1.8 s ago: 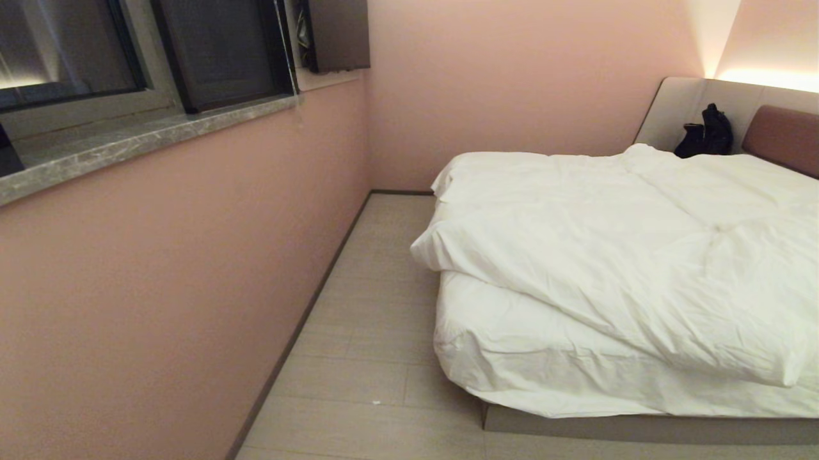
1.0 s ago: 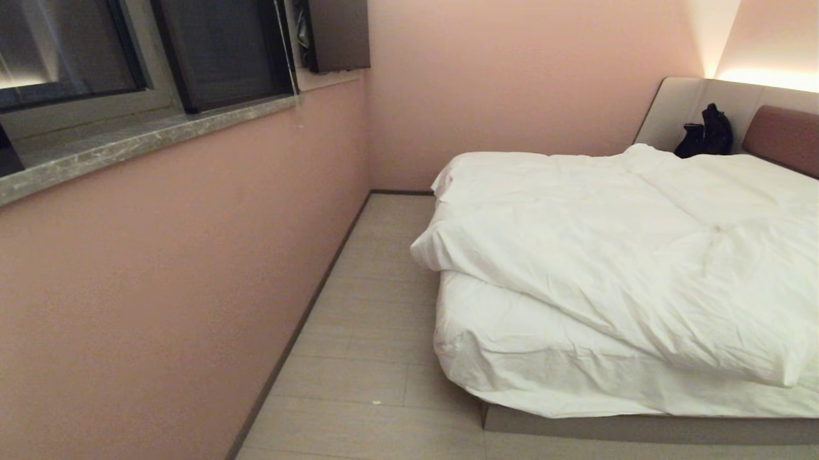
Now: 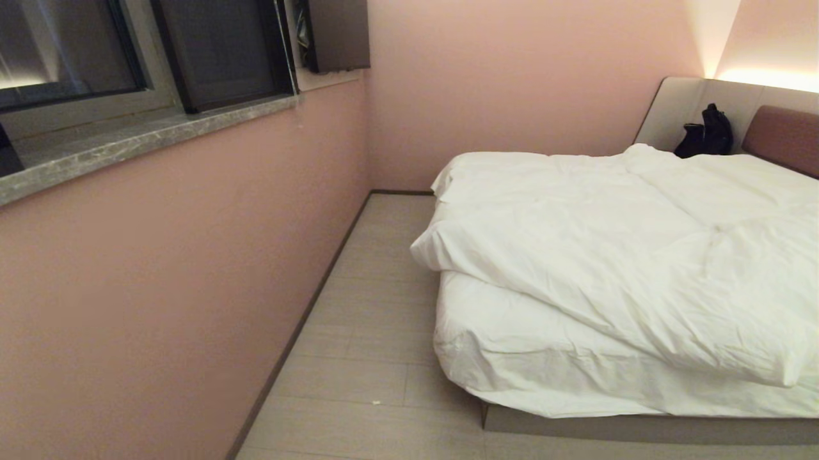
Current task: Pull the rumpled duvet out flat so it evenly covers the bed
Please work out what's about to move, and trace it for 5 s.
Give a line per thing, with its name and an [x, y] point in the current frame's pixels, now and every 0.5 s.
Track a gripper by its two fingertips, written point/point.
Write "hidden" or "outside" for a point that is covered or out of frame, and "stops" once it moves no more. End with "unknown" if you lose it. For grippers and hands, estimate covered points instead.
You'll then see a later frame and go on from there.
white duvet: [644, 247] [647, 260] [648, 273] [649, 285] [647, 294] [631, 297] [614, 299] [596, 301] [580, 301] stops

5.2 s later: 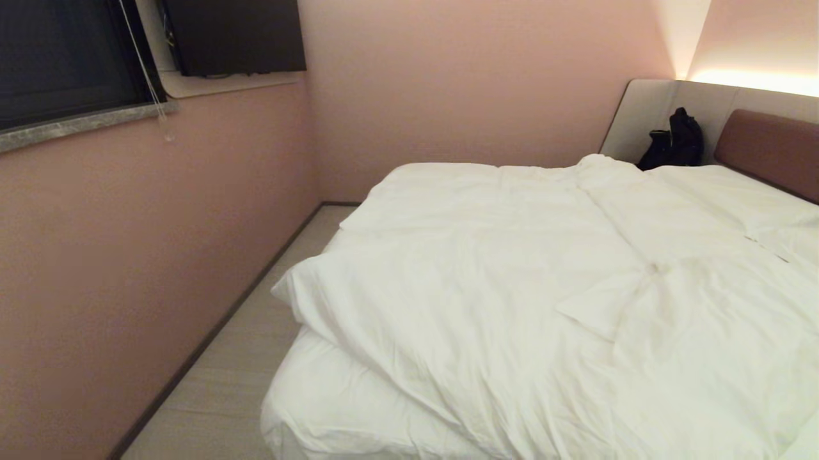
white duvet: [573, 299] [576, 288] [577, 285] [578, 281] stops
robot's left gripper: outside outside outside outside outside outside [104, 248]/[106, 248] [324, 213]/[326, 213] [374, 244]/[375, 243] [373, 257]/[376, 256] [362, 267]/[385, 255]

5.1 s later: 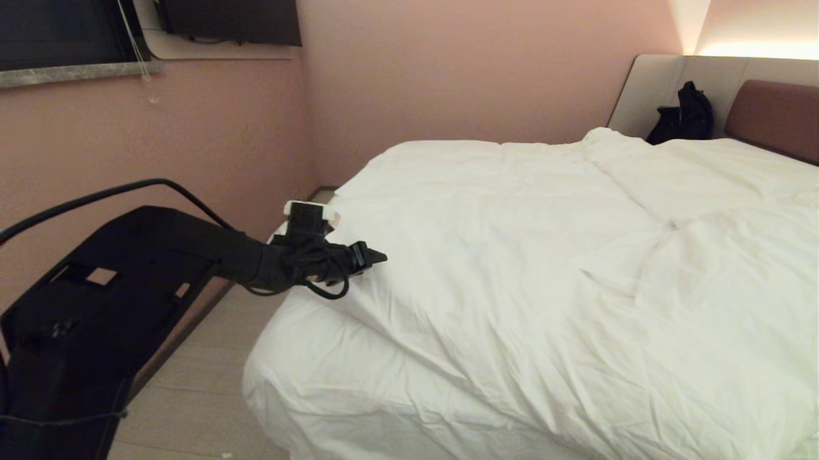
robot's left gripper: [362, 268]/[386, 255] [368, 276]/[398, 261] [366, 282]/[400, 268] [367, 284]/[402, 270] [365, 290]/[402, 276] [364, 294]/[403, 282] [362, 298]/[402, 290] [368, 298]/[396, 293] [382, 294]/[383, 294] [378, 285]/[379, 285] [352, 306]/[353, 306]

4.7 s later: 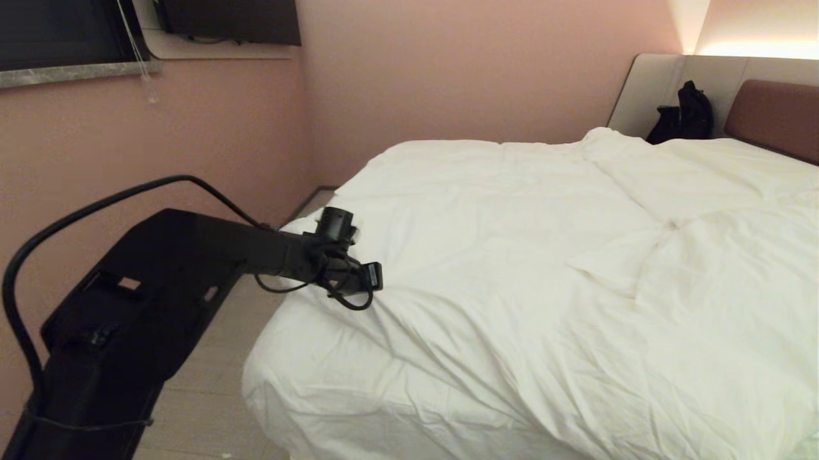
robot's left gripper: [373, 285]/[374, 285] [336, 327]/[338, 327] [314, 370]/[315, 370] [323, 313]/[324, 313] [340, 245]/[341, 245] [365, 240]/[367, 240] [378, 249]/[379, 249] [375, 242]/[377, 242] [360, 236]/[385, 241] [366, 248]/[399, 260] [369, 269]/[403, 286]

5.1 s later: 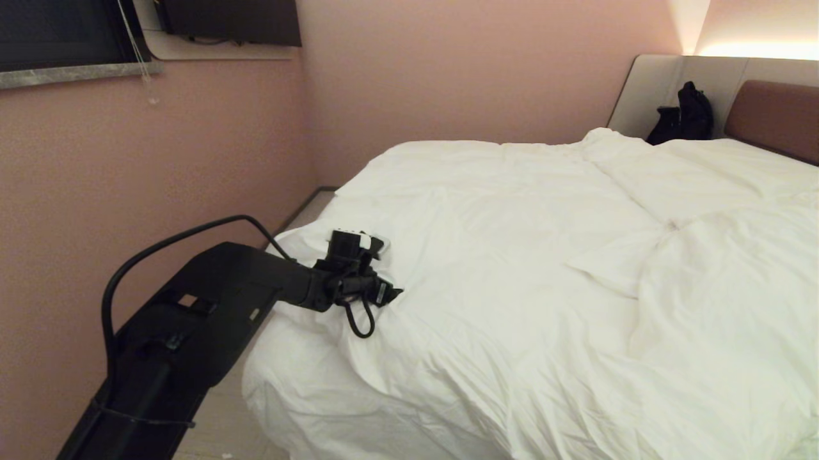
white duvet: [568, 287] [568, 287] [568, 287] [568, 287] [568, 287] [568, 289] [564, 295] [558, 303] stops
robot's left gripper: [369, 273]/[403, 291] [369, 281]/[402, 301] [364, 294]/[396, 317] [364, 296]/[395, 318] [374, 300]/[385, 309] [374, 302]/[376, 303] [340, 343]/[342, 345] [317, 373]/[319, 374] [318, 378]/[321, 381] [306, 366]/[331, 387] [282, 324]/[322, 355]

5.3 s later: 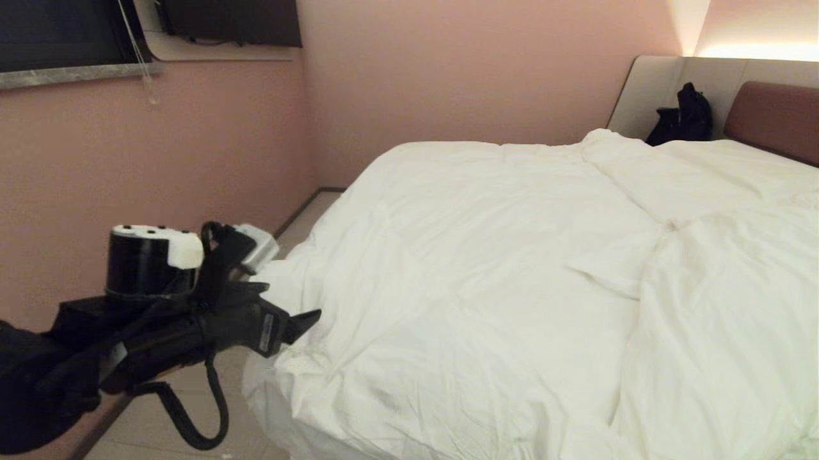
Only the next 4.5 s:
robot's left gripper: [268, 285]/[319, 312] [298, 231]/[299, 232] [345, 190]/[347, 191] [369, 204]/[370, 205] [374, 219]/[380, 221] [364, 212]/[393, 219] [364, 227]/[399, 237] [365, 242]/[402, 253] [373, 248]/[392, 254] [381, 252]/[382, 252]

